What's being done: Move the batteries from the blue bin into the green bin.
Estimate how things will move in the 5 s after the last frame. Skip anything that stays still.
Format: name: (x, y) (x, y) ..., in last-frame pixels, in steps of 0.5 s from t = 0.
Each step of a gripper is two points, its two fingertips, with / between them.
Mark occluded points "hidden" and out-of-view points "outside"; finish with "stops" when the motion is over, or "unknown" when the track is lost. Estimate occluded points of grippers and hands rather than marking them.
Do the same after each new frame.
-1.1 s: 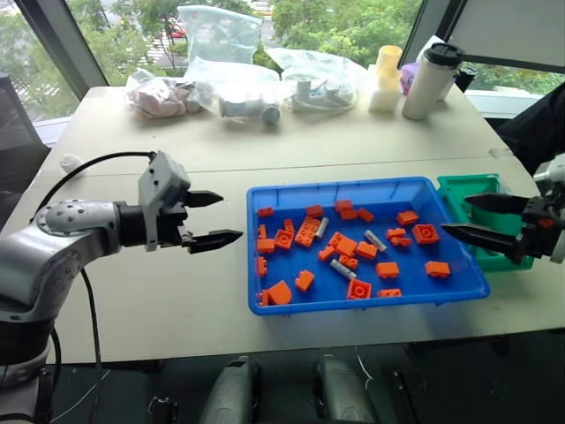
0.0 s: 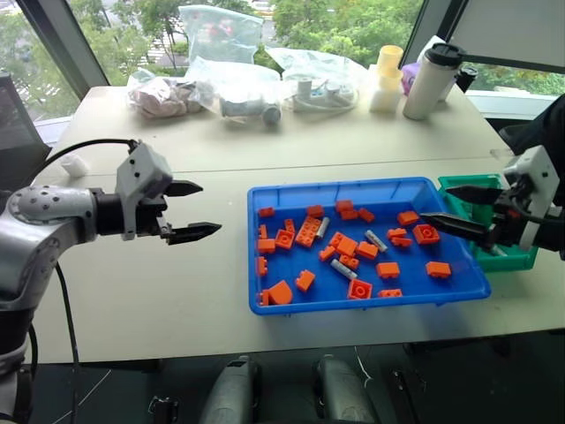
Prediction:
grey battery: (322, 227) (322, 227) (322, 227) (322, 227) (338, 212) (427, 165) (494, 198) (479, 233) hidden hidden hidden
left gripper: (203, 188)/(222, 226) (236, 212)/(239, 258) (236, 211)/(243, 256) (236, 211)/(245, 255) (242, 203)/(252, 247) (272, 176)/(287, 218) (297, 168)/(312, 210) (281, 183)/(291, 228) (265, 208)/(268, 256) stops
right gripper: (445, 190)/(418, 216) (355, 203)/(343, 238) (334, 207)/(317, 235) (326, 213)/(312, 239) (340, 205)/(330, 220) (423, 160)/(417, 165) (497, 179)/(485, 186) (452, 195)/(430, 217) (361, 245)/(352, 283) (345, 260)/(340, 297) (341, 255)/(335, 286)

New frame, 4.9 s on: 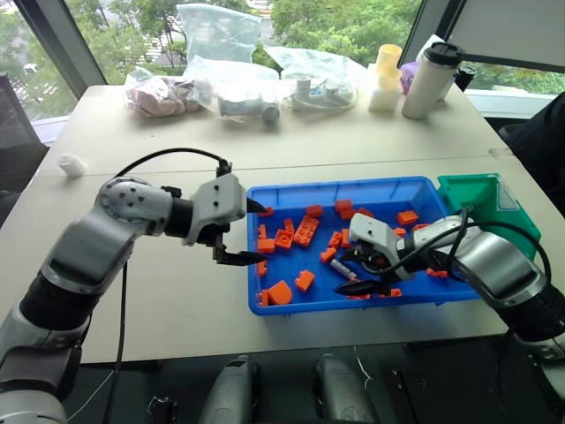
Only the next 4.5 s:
grey battery: hidden hidden (479, 234) (478, 229) (476, 220) hidden hidden hidden (476, 218) (476, 218)
grey battery: (343, 269) (347, 245) (457, 154) (501, 178) hidden hidden hidden hidden hidden hidden
grey battery: hidden (375, 240) (375, 240) (375, 240) (375, 240) (375, 240) (375, 239) (394, 216) (453, 172) (477, 208)
left gripper: (267, 210)/(269, 258) (274, 206)/(277, 253) (312, 168)/(325, 216) (308, 175)/(318, 221) (287, 181)/(297, 225) (258, 197)/(263, 241) (262, 195)/(269, 239) (271, 189)/(280, 233) (294, 174)/(306, 220) (307, 170)/(320, 215)
right gripper: (340, 258)/(334, 291) (345, 238)/(340, 253) (454, 143)/(447, 148) (501, 174)/(483, 180) (499, 182)/(462, 192) (399, 207)/(374, 229) (382, 219)/(358, 242) (393, 207)/(383, 213) (455, 156)/(448, 160) (493, 183)/(484, 188)

